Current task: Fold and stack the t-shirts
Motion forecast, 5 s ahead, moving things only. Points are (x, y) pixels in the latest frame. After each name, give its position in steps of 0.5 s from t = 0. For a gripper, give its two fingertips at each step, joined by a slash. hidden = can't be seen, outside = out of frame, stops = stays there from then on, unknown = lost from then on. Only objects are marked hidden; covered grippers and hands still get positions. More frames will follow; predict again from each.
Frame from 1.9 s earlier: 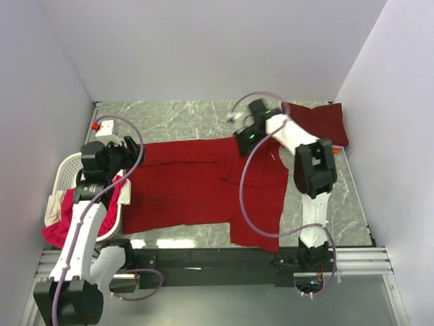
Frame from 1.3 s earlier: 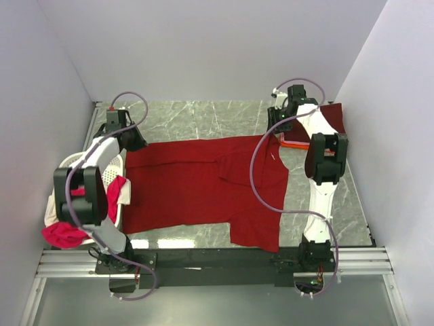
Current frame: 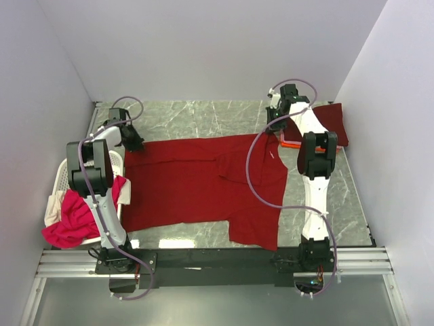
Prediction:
dark red t-shirt: (207, 185) (207, 174) (214, 163) stops
robot's left gripper: (144, 148)/(144, 148) (141, 143)/(141, 143) (143, 139)/(144, 139) (118, 96)/(131, 93) (161, 184)/(170, 182) (147, 210)/(152, 205) (143, 210)/(148, 204) (140, 213)/(146, 206) (144, 208)/(144, 208) stops
robot's right gripper: (266, 133)/(266, 133) (266, 120)/(266, 120) (267, 105)/(272, 104) (257, 114)/(267, 107) (264, 199)/(261, 186) (265, 202)/(262, 189) (266, 201)/(264, 188) (267, 201)/(265, 188) (279, 201)/(277, 187) (290, 227)/(284, 216) (282, 218)/(282, 218)

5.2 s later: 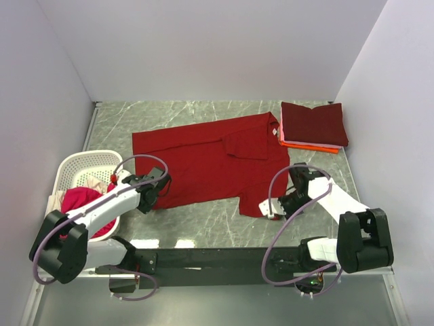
dark red t-shirt: (214, 164) (212, 161) (211, 158) (211, 154) (210, 151) (210, 149) (210, 148) (210, 147) stops
robot's left gripper: (146, 205)/(146, 205) (147, 198)/(147, 198) (140, 190)/(140, 190) (134, 183)/(134, 183) (140, 179)/(140, 179) (141, 173)/(141, 173) (139, 168)/(139, 168) (140, 160)/(140, 160) stops
robot's right gripper: (282, 215)/(282, 215) (276, 174)/(276, 174) (273, 158)/(273, 158) (273, 145)/(273, 145) (272, 128)/(272, 128) (271, 118)/(271, 118) (272, 115)/(272, 115) (271, 111)/(271, 111) (270, 109)/(270, 109) (269, 108)/(269, 108) (261, 100)/(261, 100)

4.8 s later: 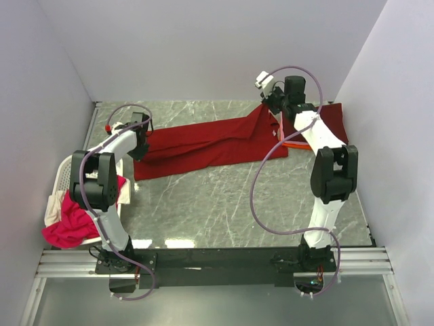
dark red t-shirt: (211, 145) (211, 144) (210, 144) (210, 144) (210, 145) (210, 145) (210, 145) (210, 149) (211, 173) (217, 187) (218, 189)
robot's left gripper: (139, 158)/(139, 158) (138, 158)/(138, 158) (137, 158)/(137, 158) (136, 163)/(136, 163) (129, 161)/(137, 153) (127, 130)/(146, 119) (103, 145)/(126, 137) (98, 149)/(121, 141) (111, 144)/(134, 140) (194, 135)/(206, 134) (215, 145)/(222, 145)
robot's right gripper: (266, 102)/(266, 102) (255, 101)/(255, 101) (252, 103)/(252, 103) (246, 106)/(246, 106) (243, 108)/(251, 99) (241, 142)/(243, 130) (175, 184)/(172, 171) (172, 172)/(172, 170) (200, 203)/(200, 203) (244, 210)/(241, 199) (276, 173)/(281, 164)

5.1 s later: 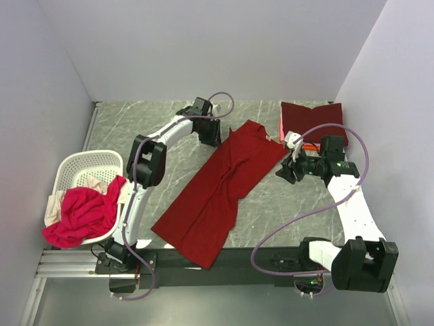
dark red t-shirt: (218, 189) (203, 183) (192, 178) (191, 177) (191, 176) (191, 176) (193, 173) (196, 170) (197, 168) (199, 170) (212, 180)
robot's left gripper: (216, 147)/(222, 147) (220, 150)/(220, 150) (172, 141)/(177, 138) (137, 125)/(156, 122) (130, 148)/(150, 145) (130, 147)/(150, 144) (138, 148)/(157, 147) (156, 175)/(164, 172) (161, 203)/(170, 199) (159, 195)/(169, 191) (174, 158)/(183, 155)
robot's right gripper: (276, 173)/(281, 164) (276, 173)/(281, 166) (266, 154)/(272, 151) (221, 146)/(228, 147) (221, 133)/(228, 136) (223, 133)/(223, 133) (240, 117)/(248, 118) (238, 218)/(229, 203) (225, 221)/(216, 212) (223, 222)/(223, 222) (255, 220)/(249, 211)

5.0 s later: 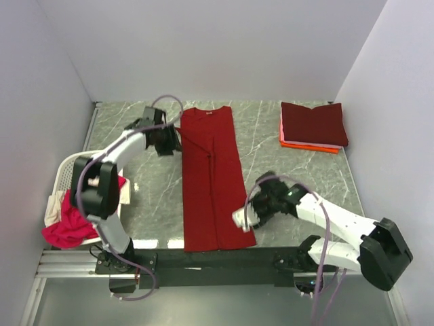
robot's left gripper: (174, 154)/(183, 151) (161, 131)/(171, 126) (161, 131)/(170, 126) (161, 131)/(170, 126) (161, 131)/(170, 126) (161, 131)/(170, 126) (162, 133)/(171, 128) (163, 134)/(172, 129) (174, 133)/(179, 131) (189, 126)/(189, 125) (190, 130)/(190, 130)
robot's right gripper: (255, 216)/(249, 206) (216, 123)/(222, 120) (211, 129)/(217, 131) (208, 137)/(213, 139) (210, 138)/(210, 138) (211, 138)/(211, 138) (213, 135)/(213, 135) (216, 139)/(217, 140) (220, 134)/(223, 135) (219, 133)/(219, 133) (220, 141)/(220, 141)

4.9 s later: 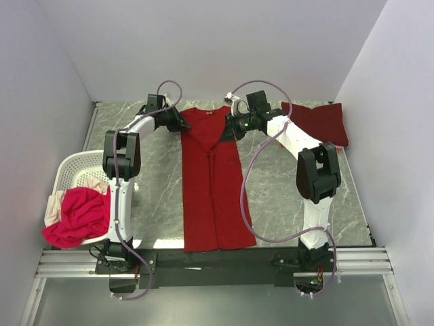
dark red t-shirt: (214, 181) (214, 181) (214, 181) (214, 181) (214, 181) (214, 181) (214, 182) (214, 182) (213, 178) (212, 171) (212, 160)
robot's left gripper: (191, 128)/(191, 127) (186, 122)/(192, 118) (160, 101)/(177, 106) (205, 200)/(206, 224) (201, 234)/(195, 254) (198, 240)/(195, 252) (197, 245)/(195, 252) (197, 246)/(195, 251) (198, 234)/(198, 234) (196, 218)/(196, 218) (193, 167)/(193, 167)
robot's right gripper: (220, 141)/(220, 141) (223, 142)/(223, 142) (239, 178)/(239, 159) (255, 249)/(242, 232) (251, 246)/(241, 232) (250, 242)/(242, 230) (250, 249)/(242, 238) (245, 245)/(245, 245) (242, 236)/(242, 236) (240, 218)/(240, 218) (232, 170)/(232, 170)

